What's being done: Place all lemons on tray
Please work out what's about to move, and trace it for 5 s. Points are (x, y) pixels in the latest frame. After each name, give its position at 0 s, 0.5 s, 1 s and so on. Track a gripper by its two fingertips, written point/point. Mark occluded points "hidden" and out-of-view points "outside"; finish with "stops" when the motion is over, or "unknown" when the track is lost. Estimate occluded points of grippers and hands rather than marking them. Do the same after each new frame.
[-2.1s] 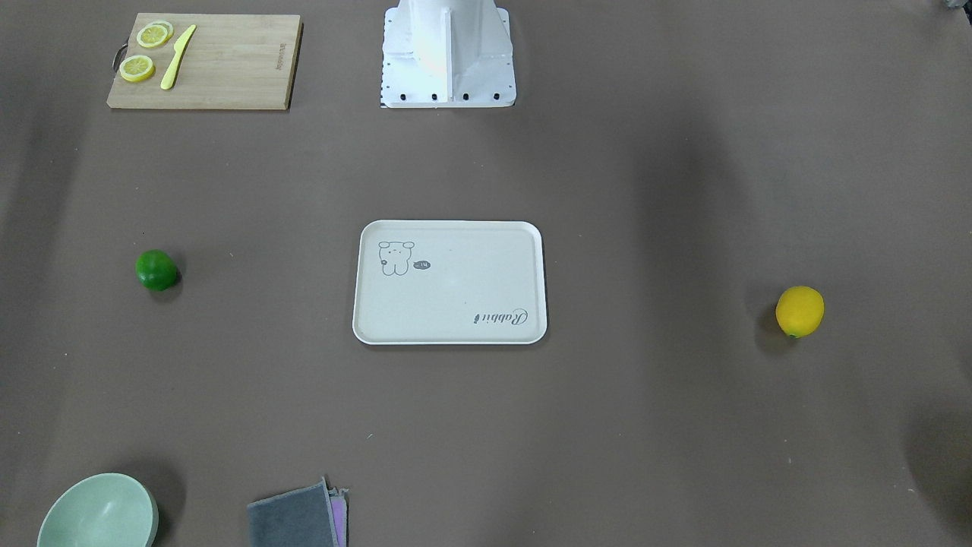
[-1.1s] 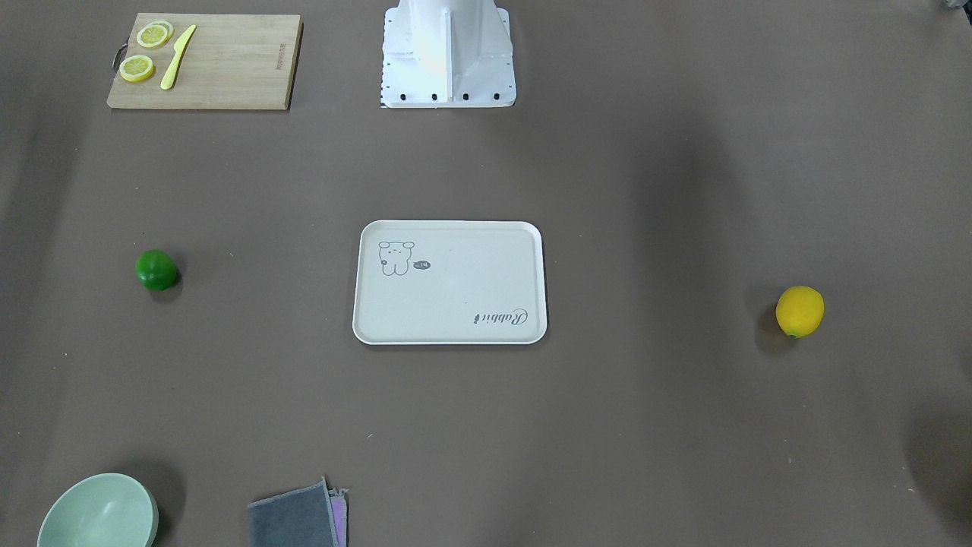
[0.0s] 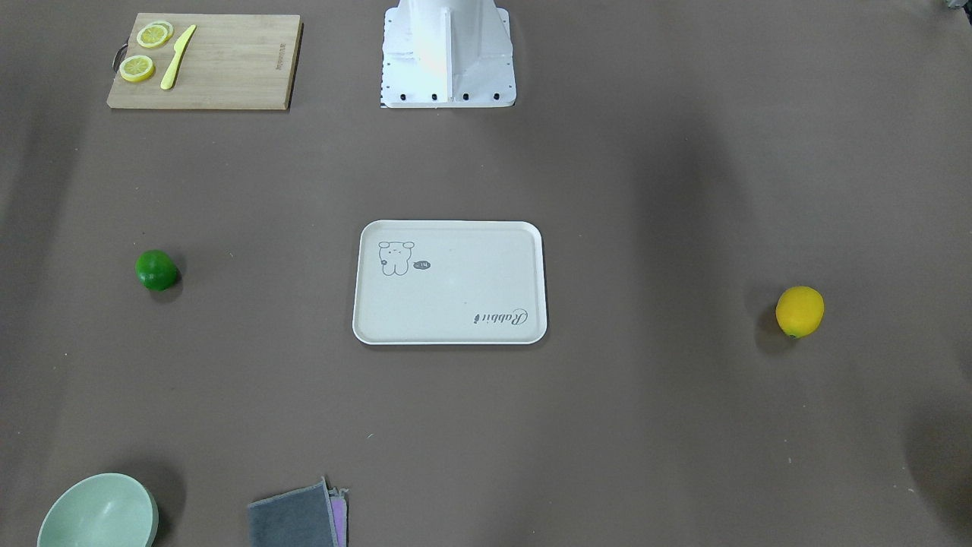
robot's left gripper: outside outside outside outside outside outside outside outside/(916, 264) (937, 298)/(878, 276) (932, 301)/(874, 278) (905, 307)/(850, 281)
robot's right gripper: outside outside outside outside outside outside (86, 247)/(25, 274) (154, 257)/(97, 277) (173, 258)/(118, 277) (185, 259)/(141, 275) (188, 267)/(158, 278)

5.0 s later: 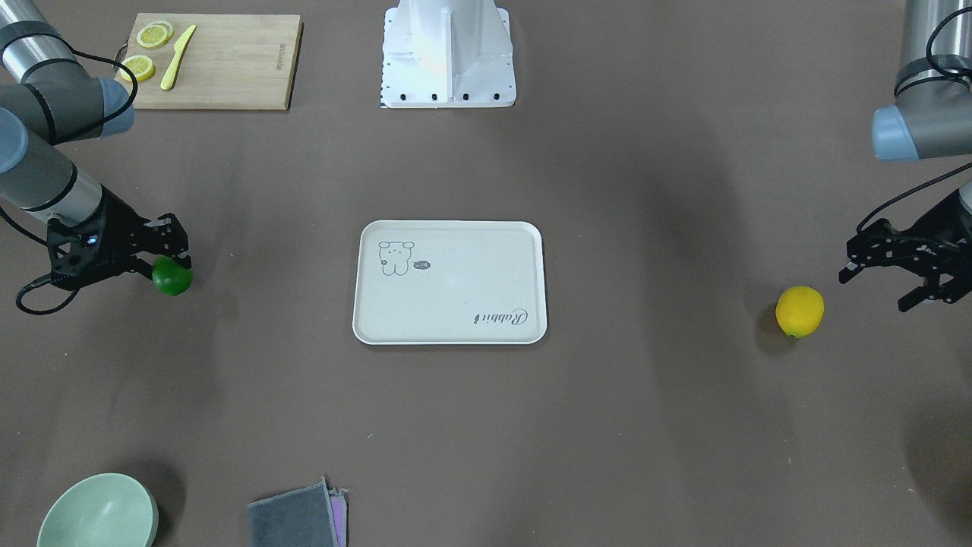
green lime: (172, 275) (206, 267) (240, 259) (262, 256) (280, 254) (314, 253) (356, 255) (380, 280) (393, 278) stops
yellow lemon: (800, 311) (800, 311) (800, 311) (788, 310) (771, 308) (697, 300) (584, 288) (516, 273) (504, 269) (497, 267) (491, 265)
robot's left gripper: (904, 307)/(849, 281) (872, 316)/(821, 286) (854, 327)/(802, 299) (828, 329)/(779, 301) (805, 324)/(767, 306) (737, 315)/(704, 303) (592, 296)/(558, 289) (534, 281)/(499, 276) (520, 277)/(485, 271) (513, 276)/(479, 270) (507, 274)/(472, 268)
robot's right gripper: (188, 267)/(158, 278) (217, 260)/(187, 270) (255, 252)/(225, 262) (292, 249)/(262, 258) (301, 250)/(271, 258) (330, 246)/(299, 255) (379, 250)/(348, 258) (399, 278)/(368, 284) (410, 277)/(380, 282) (430, 264)/(378, 274) (420, 263)/(364, 275)

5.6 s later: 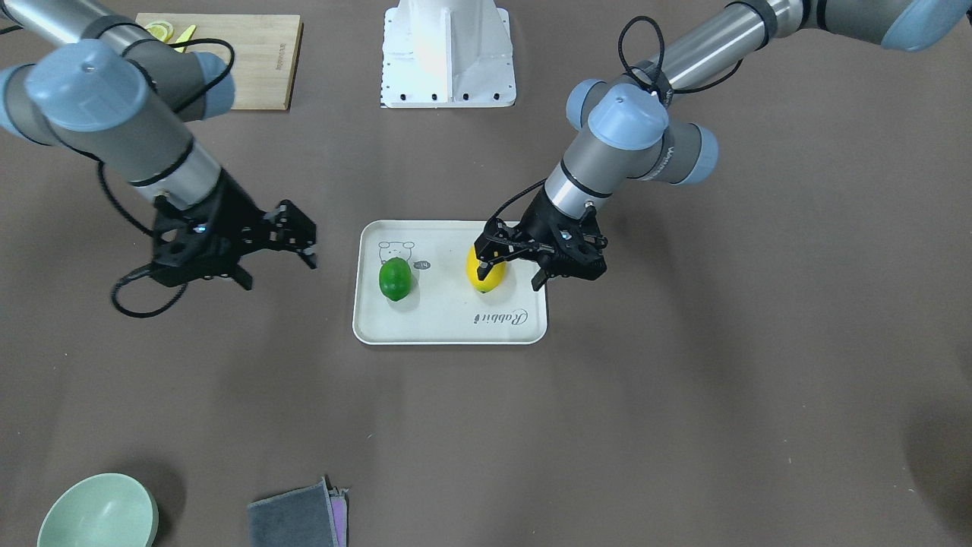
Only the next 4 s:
robot's left gripper: (537, 288)/(487, 277) (638, 313)/(584, 297) (800, 328)/(742, 318) outside/(932, 286) outside outside outside stops
robot's right gripper: (316, 270)/(256, 289) (123, 284)/(55, 307) (4, 294)/outside outside outside stops

